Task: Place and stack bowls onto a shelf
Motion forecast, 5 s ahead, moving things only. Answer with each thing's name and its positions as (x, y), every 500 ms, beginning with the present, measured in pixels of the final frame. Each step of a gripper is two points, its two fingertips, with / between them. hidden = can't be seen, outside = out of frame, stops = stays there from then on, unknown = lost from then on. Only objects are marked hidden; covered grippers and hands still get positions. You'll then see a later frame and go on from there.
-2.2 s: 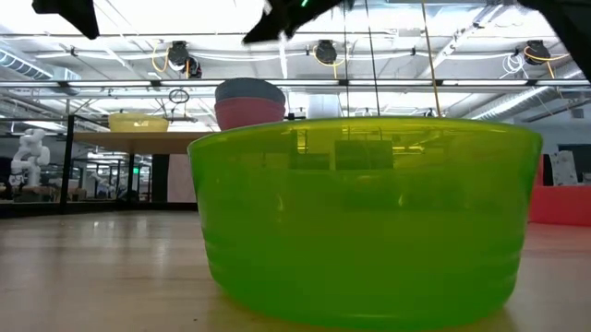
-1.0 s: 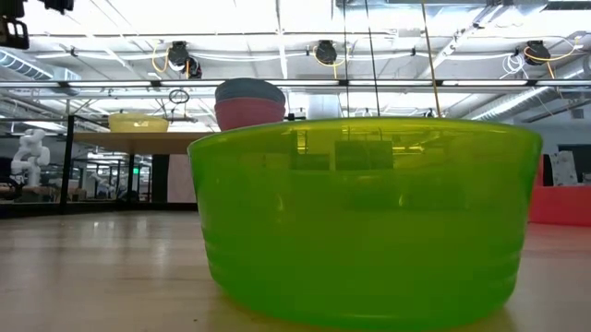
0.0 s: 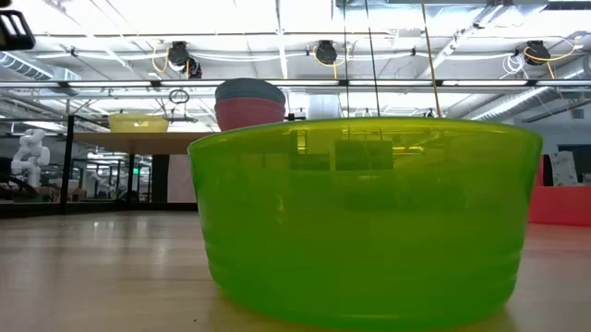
dark green bowl: hidden hidden hidden hidden hidden hidden (66, 2) (179, 2) (222, 13) (242, 51) (242, 79)
robot's left gripper: outside outside outside outside outside outside (64, 22)/(64, 21) (173, 3)/(173, 3) (213, 24)/(213, 24) (232, 71)/(232, 70) (230, 90)/(231, 89)

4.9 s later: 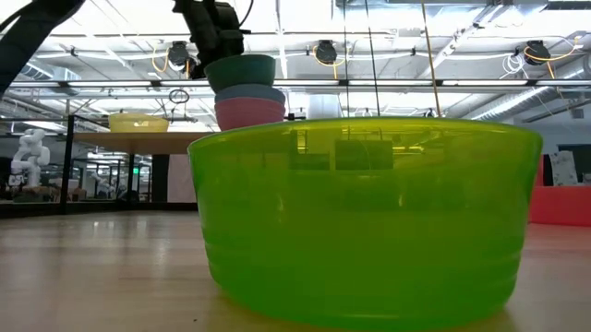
dark green bowl: (241, 76) (245, 94) (246, 93) (247, 93) (248, 93) (248, 95) stops
robot's left gripper: (230, 90)/(230, 89) (233, 90)/(236, 87) (238, 88)/(240, 85) (237, 88)/(240, 85) (238, 87)/(239, 86) (239, 87)/(242, 83) (240, 69)/(243, 65) (241, 27)/(243, 22) outside outside outside

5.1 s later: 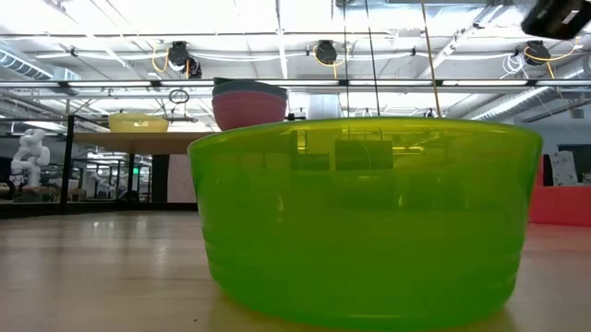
red bowl: hidden hidden hidden hidden hidden hidden (365, 34) (318, 33) (281, 36) (270, 50) (263, 65)
robot's right gripper: outside outside outside outside outside outside (415, 61)/(415, 61) (315, 34)/(315, 34) (292, 28)/(292, 28) (280, 42)/(280, 42) (271, 64)/(271, 64)

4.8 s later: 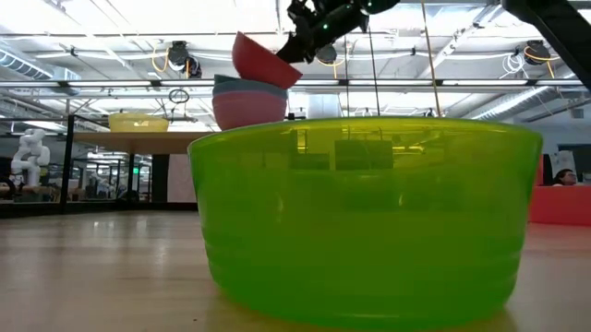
red bowl: (264, 64) (261, 68) (259, 75) (256, 83) stops
robot's left gripper: outside outside outside outside outside (275, 44)/(277, 42) (274, 69)/(277, 68) (269, 79)/(271, 78) (261, 70)/(264, 68) (232, 46)/(235, 44) (218, 48)/(219, 44)
robot's right gripper: (274, 58)/(274, 58) (269, 60)/(269, 60) (269, 60)/(269, 60) (267, 37)/(268, 38) outside outside outside stops

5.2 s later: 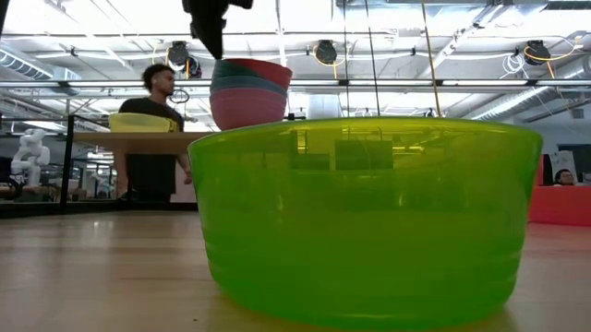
red bowl: (254, 81) (254, 81) (255, 90) stops
translucent purple bowl: hidden hidden hidden hidden hidden hidden hidden hidden hidden (301, 63) (305, 36)
robot's left gripper: (220, 60)/(220, 55) (243, 70)/(243, 66) (236, 101)/(236, 100) (221, 65)/(220, 61) (165, 17)/(163, 12) (130, 1)/outside outside outside outside outside outside
robot's right gripper: outside outside outside outside (358, 29)/(354, 31) (354, 92)/(345, 94) (348, 154)/(339, 154) (348, 205)/(338, 203) (321, 189)/(321, 189) (311, 74)/(311, 74) (331, 12)/(331, 12)

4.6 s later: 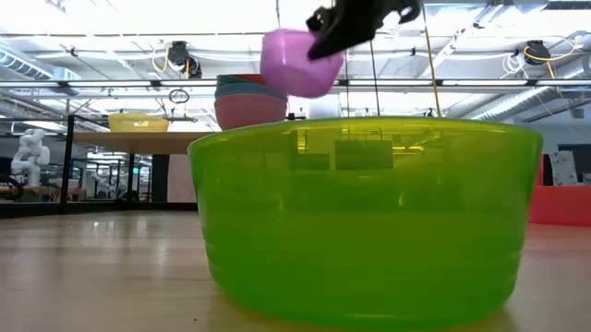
translucent purple bowl: (301, 63) (307, 30) (314, 16) (321, 3) (327, 0) (332, 0) (332, 0) (326, 1) (321, 2) hidden hidden
robot's right gripper: (317, 51)/(317, 51) (337, 4)/(337, 4) outside outside outside outside outside outside outside outside outside

